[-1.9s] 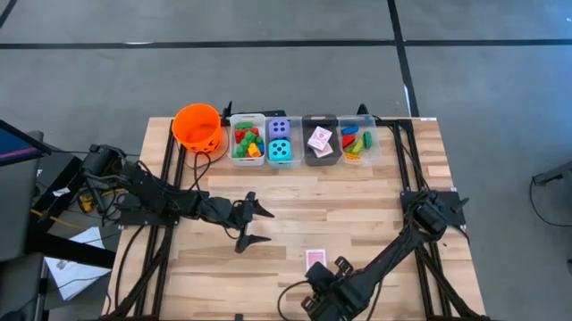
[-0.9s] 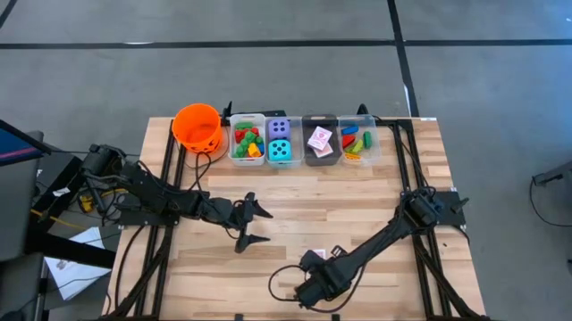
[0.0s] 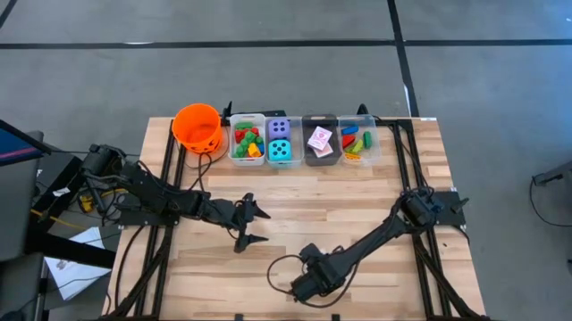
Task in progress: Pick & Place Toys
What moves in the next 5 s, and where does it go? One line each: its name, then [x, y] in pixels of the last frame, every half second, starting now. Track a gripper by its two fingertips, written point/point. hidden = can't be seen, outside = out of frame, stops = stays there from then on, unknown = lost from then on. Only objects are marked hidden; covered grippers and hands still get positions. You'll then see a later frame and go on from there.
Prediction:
red playing card box: hidden [314, 253] [290, 226] stops
robot's left gripper: [271, 219]/[268, 240] [270, 220]/[268, 240] [270, 219]/[268, 240] [263, 196]/[262, 220] [252, 187]/[252, 210] [255, 193]/[255, 216] stops
robot's right gripper: [319, 269]/[319, 269] [319, 261]/[319, 261] [296, 229]/[296, 229] [290, 229]/[290, 229] [298, 256]/[298, 256] [292, 251]/[308, 240] [287, 247]/[303, 236] [293, 243]/[311, 234] [291, 237]/[311, 227] [284, 232]/[303, 221] [281, 230]/[297, 221]

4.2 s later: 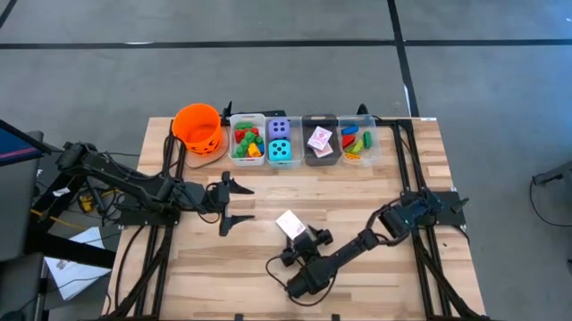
red playing card box: [290, 225] [288, 224] [286, 224] [297, 201] [316, 158] hidden hidden [315, 150] stops
robot's left gripper: [255, 194]/[255, 216] [255, 194]/[255, 216] [254, 194]/[255, 216] [253, 194]/[254, 216] [253, 194]/[253, 216] [253, 194]/[253, 216] [252, 194]/[253, 216] [251, 190]/[251, 212] [237, 168]/[237, 189] [236, 148]/[242, 166] [238, 154]/[244, 171]
robot's right gripper: [290, 233]/[310, 224] [281, 231]/[300, 220] [282, 229]/[296, 221] [285, 215]/[301, 206] [310, 161]/[328, 156] [321, 128]/[339, 125] [322, 130]/[341, 124] [309, 199]/[323, 183] [335, 251]/[347, 231] [362, 209]/[371, 192] [367, 211]/[370, 193]

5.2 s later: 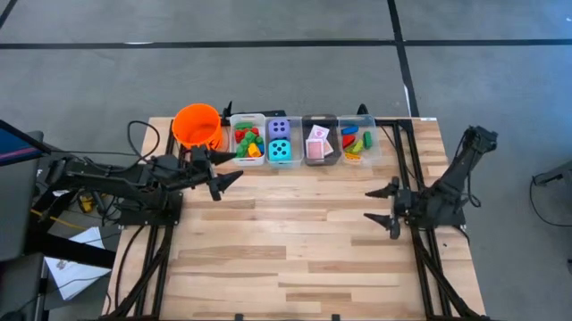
robot's left gripper: [238, 155]/[244, 171] [238, 162]/[244, 179] [235, 179]/[240, 193] stops
robot's right gripper: [365, 213]/[366, 194] [359, 206]/[358, 188] [356, 198]/[356, 182] stops

